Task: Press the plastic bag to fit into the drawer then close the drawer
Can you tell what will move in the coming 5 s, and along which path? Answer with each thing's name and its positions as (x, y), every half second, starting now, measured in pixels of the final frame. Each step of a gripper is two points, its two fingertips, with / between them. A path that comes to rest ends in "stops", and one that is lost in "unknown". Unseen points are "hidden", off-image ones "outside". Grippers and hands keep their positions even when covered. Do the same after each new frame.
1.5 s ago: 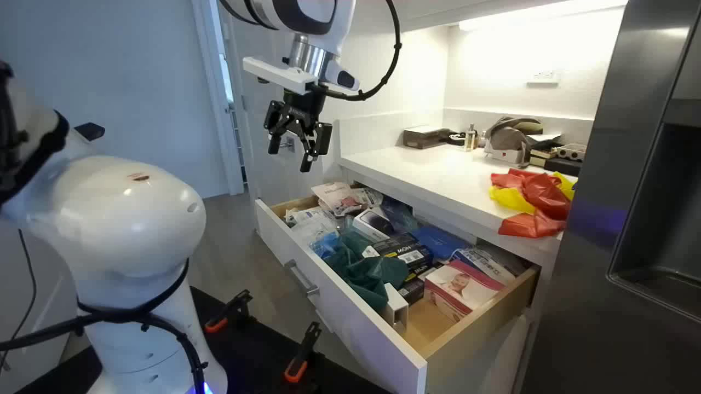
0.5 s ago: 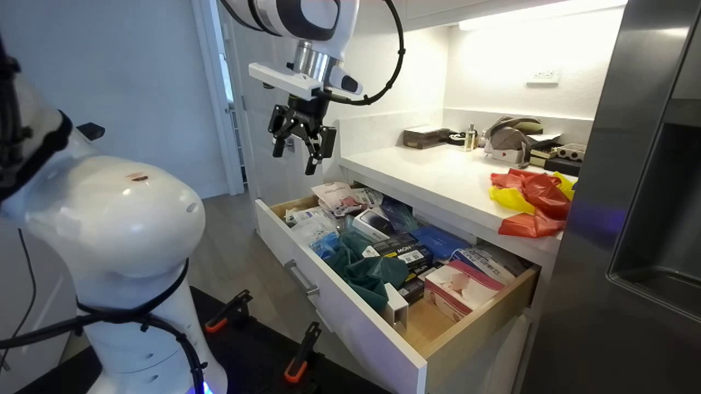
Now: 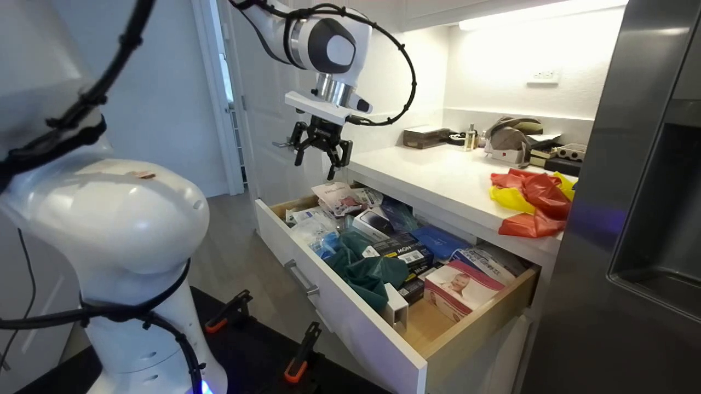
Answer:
gripper: (330, 179)/(300, 166) (335, 175)/(307, 166) (341, 178)/(315, 171) (347, 180)/(321, 176) (348, 181)/(324, 179) (343, 182)/(331, 181) (337, 180)/(336, 180) (331, 190)/(331, 190) (332, 200)/(332, 200) stops

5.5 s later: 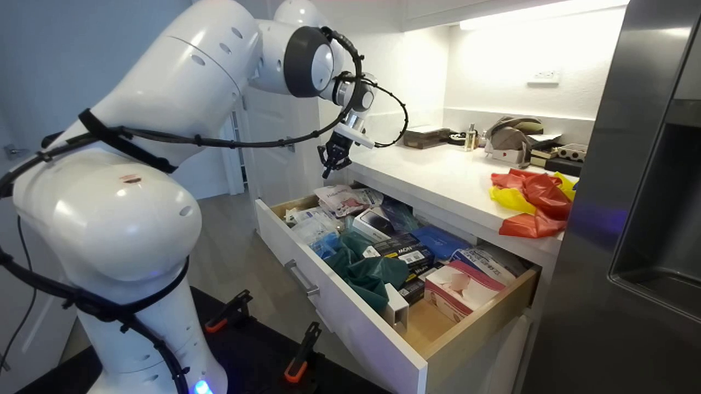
gripper: (325, 179)/(325, 179) (329, 187)/(328, 187) (333, 200)/(332, 200) (330, 206)/(330, 206) (330, 207)/(330, 207) (326, 206)/(326, 206) (324, 202)/(324, 202) (315, 185)/(315, 185) (299, 168)/(299, 168) (275, 144)/(275, 144) (250, 129)/(250, 129)

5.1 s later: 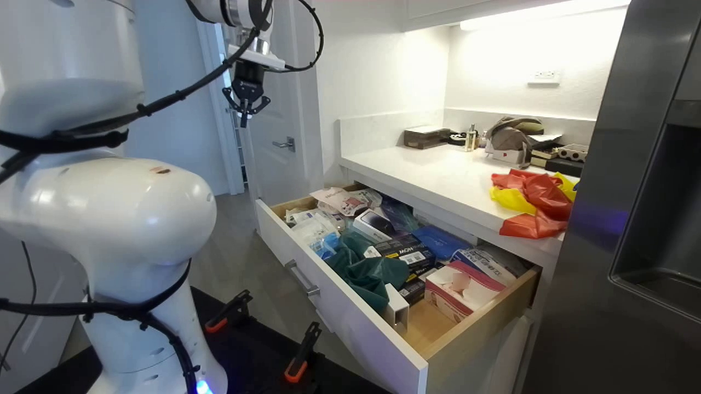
white and red plastic bag: (340, 201) (340, 201) (340, 201) (340, 201) (340, 201) (340, 201) (342, 201) (354, 198) (366, 196) (371, 195) (373, 195)
white wooden drawer: (380, 274) (380, 274) (380, 274) (380, 274) (380, 274) (380, 274) (382, 273) (396, 268) (409, 262) (415, 260) (417, 258)
gripper: (243, 128)/(243, 128) (212, 150)/(212, 150) (197, 181)/(197, 181) (199, 214)/(199, 214) (210, 242)/(210, 242) (237, 261)/(237, 261) (278, 273)/(278, 273) (311, 268)/(311, 269) (335, 262)/(335, 262) (351, 257)/(351, 257) (360, 255)/(360, 255)

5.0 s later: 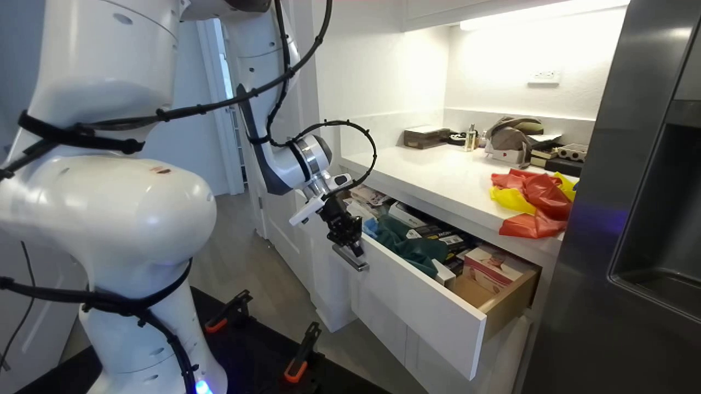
white wooden drawer: (417, 258) (422, 256) (428, 254) (434, 251) (440, 248) (446, 245) (452, 242) (455, 240) stops
gripper: (360, 255)/(360, 255) (368, 253)/(368, 254) (378, 252)/(378, 252) (391, 250)/(391, 250) (407, 252)/(407, 252) (425, 265)/(425, 265) (439, 263)/(438, 263) (447, 258)/(447, 258) stops

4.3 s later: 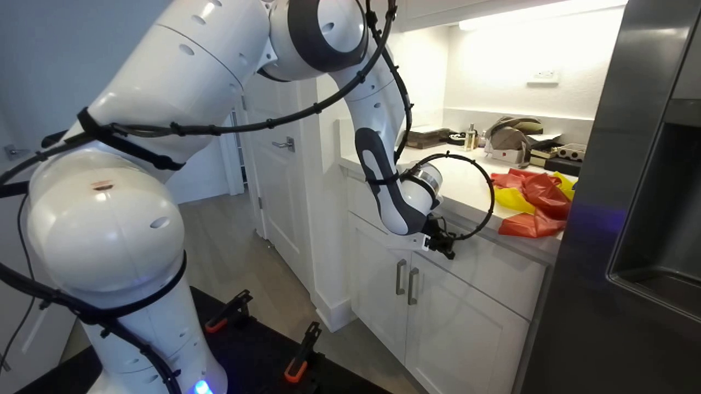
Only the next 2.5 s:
gripper: (451, 256)/(451, 256) (451, 256)/(451, 256) (451, 255)/(438, 254) (444, 237)/(420, 235) (385, 195)/(363, 192) (342, 139)/(320, 142)

